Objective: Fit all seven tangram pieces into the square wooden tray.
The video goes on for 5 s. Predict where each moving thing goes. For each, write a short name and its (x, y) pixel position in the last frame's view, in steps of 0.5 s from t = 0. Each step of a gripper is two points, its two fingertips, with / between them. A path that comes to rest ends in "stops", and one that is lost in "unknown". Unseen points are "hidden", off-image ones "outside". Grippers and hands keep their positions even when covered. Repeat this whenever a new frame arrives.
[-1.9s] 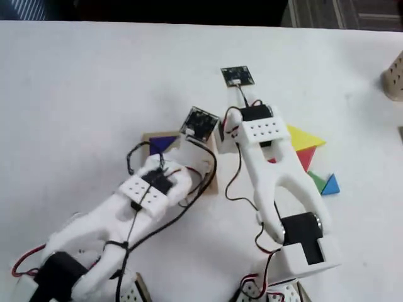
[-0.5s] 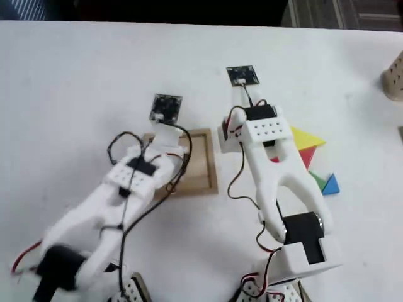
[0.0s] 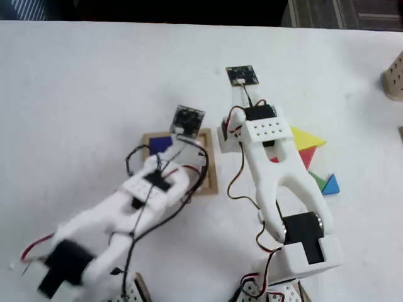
orange parallelogram: hidden (176, 159) (182, 159) (189, 158) (195, 157) (194, 158) (191, 164) (201, 177) (200, 179) (207, 176) (207, 176)
left gripper: (178, 162)/(184, 164) (165, 165)/(172, 167) (170, 160)/(177, 162) (175, 155)/(182, 157) (180, 150)/(187, 152) (176, 145)/(183, 147) (175, 154)/(183, 160) (189, 169)/(195, 171) (184, 163)/(190, 165) (193, 173)/(199, 176) (194, 174)/(200, 177)

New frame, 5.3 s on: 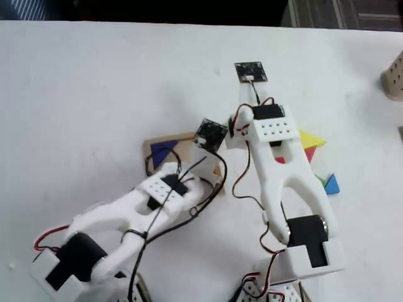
square wooden tray: (184, 167) (184, 167) (183, 166) (182, 166) (180, 165) (177, 166) (174, 166) (170, 168) stops
purple triangle: (162, 151) (162, 151) (162, 151) (161, 150) (160, 149) (158, 148) hidden hidden (153, 148) stops
orange parallelogram: (207, 176) (207, 176) hidden hidden hidden hidden hidden hidden hidden (148, 172) (148, 172)
left gripper: (195, 175)/(201, 177) (195, 173)/(202, 176) (190, 169)/(196, 171) (179, 167)/(186, 169) (171, 171)/(177, 173) (165, 170)/(171, 171) (160, 168)/(166, 170) (150, 169)/(157, 170) (134, 167)/(143, 168) (120, 164)/(150, 154) (121, 161)/(146, 154)
right gripper: (253, 137)/(245, 138) (255, 136)/(247, 137) (254, 137)/(247, 138) (255, 137)/(247, 137) (255, 137)/(247, 137) (255, 137)/(247, 137) (255, 137)/(247, 137) (257, 137)/(249, 137) (275, 144)/(267, 143) (300, 165)/(292, 164) (295, 173)/(287, 173)

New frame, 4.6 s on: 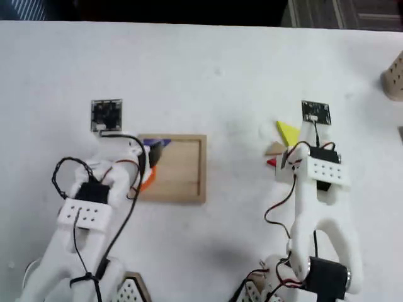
green square: hidden hidden hidden (312, 184) (312, 184) (310, 186) (307, 190) stops
left gripper: (120, 164)/(159, 148) (121, 160)/(142, 156) (122, 159)/(136, 159) stops
right gripper: (300, 171)/(293, 170) (293, 173)/(286, 174) (297, 175)/(289, 176) (316, 178)/(308, 177) (332, 183)/(323, 180) (341, 186)/(328, 181) (341, 188)/(323, 183) (344, 190)/(326, 184) (348, 189)/(331, 184) (345, 191)/(328, 185) (341, 192)/(324, 186)

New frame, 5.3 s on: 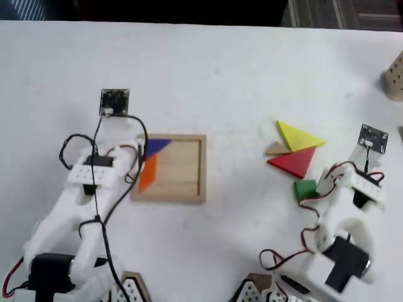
right gripper: (343, 191)/(326, 184) (343, 185)/(326, 179) (341, 184)/(324, 179) (335, 181)/(316, 180) (334, 182)/(317, 185) (334, 182)/(317, 187) (336, 181)/(320, 186) (337, 182)/(321, 184) (336, 184)/(322, 183) (336, 186)/(322, 184) (337, 188)/(323, 185)

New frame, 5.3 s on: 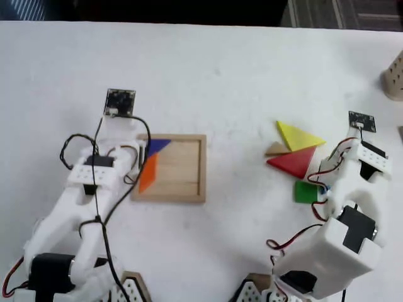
small blue triangle: (329, 189) hidden (280, 175) hidden hidden hidden (234, 148) (233, 148) (232, 148) (228, 151) (210, 160)
left gripper: (125, 157)/(139, 159) (125, 157)/(139, 159) (122, 157)/(135, 158) (113, 155)/(127, 155) (110, 155)/(123, 154) stops
right gripper: (337, 189)/(323, 186) (326, 174)/(312, 172) (286, 168)/(273, 172) (248, 163)/(236, 170) (240, 155)/(227, 160) (240, 150)/(228, 155) (238, 142)/(226, 146) (237, 140)/(224, 146) (235, 140)/(221, 147) (232, 143)/(217, 150) (214, 152)/(200, 159)

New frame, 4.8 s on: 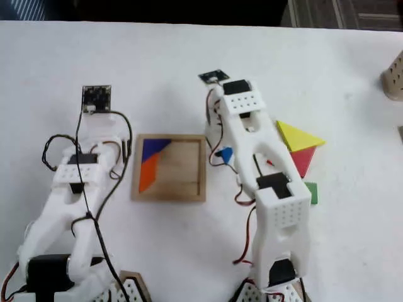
small blue triangle: (225, 155) (186, 169) (169, 176) (169, 176) (169, 176) hidden hidden (169, 176) hidden hidden hidden
left gripper: (110, 155)/(124, 154) (104, 154)/(118, 153) (104, 154)/(118, 153) (104, 154)/(118, 153) (106, 154)/(120, 153) (140, 165)/(152, 168) (174, 178)/(184, 185) (171, 179)/(181, 185) (163, 172)/(174, 177) (159, 168)/(170, 171) (153, 163)/(165, 166)
right gripper: (230, 147)/(215, 153) (190, 160)/(176, 169) (175, 166)/(160, 176) (185, 162)/(171, 166) (224, 166)/(214, 170) (246, 160)/(236, 163) (249, 157)/(240, 159) (250, 157)/(241, 159) (253, 157)/(244, 158) stops

